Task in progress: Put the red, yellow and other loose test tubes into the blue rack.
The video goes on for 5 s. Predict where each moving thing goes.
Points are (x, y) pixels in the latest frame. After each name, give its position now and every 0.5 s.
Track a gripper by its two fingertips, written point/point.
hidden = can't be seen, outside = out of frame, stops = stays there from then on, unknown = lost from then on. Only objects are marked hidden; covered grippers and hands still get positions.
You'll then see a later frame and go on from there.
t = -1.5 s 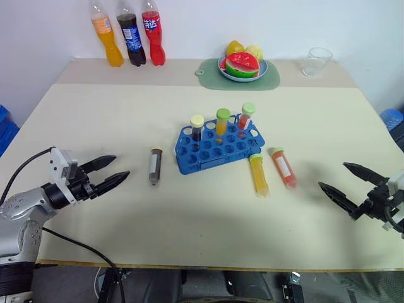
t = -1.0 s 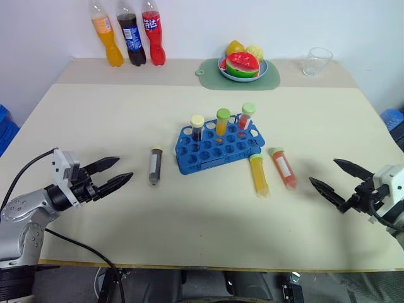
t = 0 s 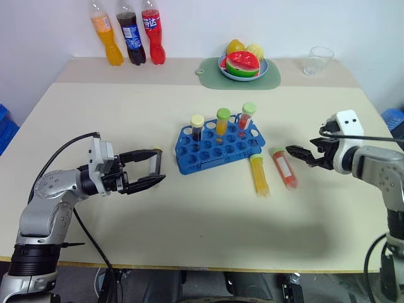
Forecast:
red test tube with green cap: (284, 168) (284, 167) (283, 166) (274, 148) (253, 124) (248, 123) (250, 123) (254, 122) (255, 121) (258, 121) (259, 132)
yellow test tube with green cap: (259, 175) (259, 175) (259, 175) (258, 175) (257, 175) (247, 175) (225, 181) (210, 187) (215, 188) (223, 188) (231, 187)
left gripper: (158, 152)/(166, 176) (158, 157)/(167, 181) (158, 162)/(168, 186) (158, 159)/(168, 183) (159, 155)/(169, 179) (157, 154)/(168, 177) (157, 154)/(168, 176) (159, 155)/(170, 178) stops
right gripper: (285, 148)/(309, 141) (279, 156)/(296, 149) (272, 163)/(283, 158) (263, 143)/(276, 139) (245, 117)/(259, 114) (239, 121)/(257, 116) (242, 129)/(265, 120) (249, 128)/(273, 117) (249, 125)/(267, 117) (249, 123)/(263, 117) (248, 132)/(265, 126)

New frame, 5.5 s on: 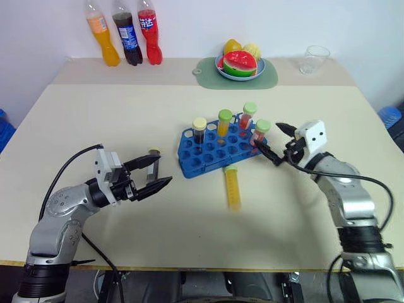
red test tube with green cap: (258, 137) (261, 136) (261, 136) (260, 137) (264, 138) (268, 140) (265, 139) (263, 138) stops
yellow test tube with green cap: (232, 187) (235, 189) (234, 187) (232, 185) (237, 183) (257, 181) (255, 180) (249, 180) (237, 140) (231, 129) (237, 133)
dark test tube with cream cap: (153, 167) (155, 166) (155, 166) (155, 166) (158, 166) (161, 165) (159, 166) (157, 167) stops
blue test tube rack: (221, 146) (223, 146) (223, 146) (223, 146) (226, 147) (229, 148) (227, 148) (225, 147) stops
left gripper: (161, 156)/(173, 177) (160, 163)/(170, 184) (161, 164)/(172, 185) (163, 165)/(173, 186) (163, 167)/(174, 187) (163, 162)/(174, 183) (163, 163)/(174, 183) (163, 162)/(175, 183) (161, 161)/(172, 180) (158, 159)/(170, 178) (157, 158)/(169, 177)
right gripper: (254, 140)/(275, 123) (246, 173)/(262, 160) (235, 179)/(250, 169) (228, 182)/(241, 172) (230, 182)/(241, 174) (250, 183)/(258, 173) (247, 187)/(258, 173) (241, 185)/(250, 174) (229, 146)/(242, 139) (223, 129)/(238, 126) (228, 134)/(243, 129)

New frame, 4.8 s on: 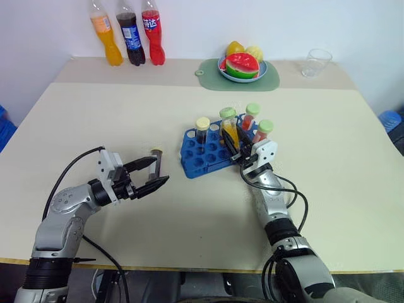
yellow test tube with green cap: (230, 129) (247, 139) (263, 149) (277, 175) (283, 187) (280, 177) (261, 156) (242, 135) (236, 133) (234, 139) (235, 144)
left gripper: (157, 158)/(169, 177) (158, 159)/(170, 178) (158, 159)/(170, 179) (160, 164)/(171, 184) (161, 169)/(171, 188) (160, 170)/(170, 190) (158, 168)/(169, 187) (157, 165)/(169, 184) (155, 162)/(167, 180) (152, 158)/(165, 175) (146, 149)/(161, 163)
right gripper: (222, 129)/(237, 125) (238, 141)/(251, 134) (253, 152)/(266, 143) (268, 176)/(279, 162) (277, 190)/(289, 172) (271, 179)/(283, 163) (253, 154)/(266, 144) (235, 130)/(249, 125) (226, 127)/(242, 120) (220, 136)/(239, 122) (217, 147)/(242, 128)

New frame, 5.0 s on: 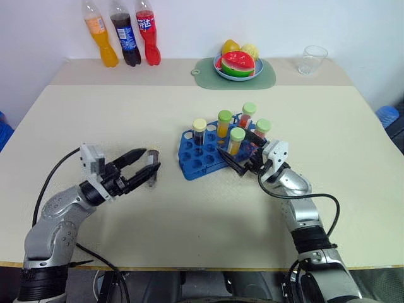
red test tube with green cap: (259, 135) (259, 136) (264, 137) (268, 138) stops
yellow test tube with green cap: (235, 144) (235, 144) (240, 144) (243, 145) stops
dark test tube with cream cap: (152, 167) (152, 167) (156, 166) (163, 165) (175, 165) (178, 165) (178, 165) (178, 165) (179, 159) (178, 145) (185, 135)
blue test tube rack: (221, 146) (221, 146) (226, 147) (229, 148) stops
left gripper: (146, 149)/(161, 163) (149, 144)/(155, 150) (150, 146)/(156, 150) (148, 156)/(160, 152) (154, 159)/(164, 148) (153, 158)/(161, 149) (162, 154)/(168, 152) (174, 153)/(182, 152) (178, 149)/(189, 147) (176, 133)/(188, 134) (182, 121)/(195, 126)
right gripper: (217, 147)/(242, 128) (242, 163)/(257, 136) (252, 183)/(258, 151) (250, 193)/(253, 158) (250, 193)/(252, 157) (251, 187)/(253, 153) (253, 185)/(256, 152) (256, 186)/(260, 153) (257, 186)/(262, 153) (257, 187)/(264, 154) (261, 189)/(270, 157)

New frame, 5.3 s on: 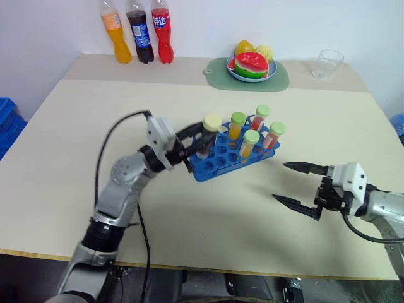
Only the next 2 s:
dark test tube with cream cap: (207, 136) (227, 154) (226, 153) (223, 155) (220, 157)
left gripper: (205, 124)/(216, 134) (226, 142)/(237, 154) (225, 140)/(235, 153) (220, 137)/(233, 153) (216, 134)/(231, 152)
right gripper: (272, 194)/(283, 164) (288, 203)/(301, 172) (289, 204)/(302, 173) (284, 203)/(298, 172) (280, 201)/(294, 170)

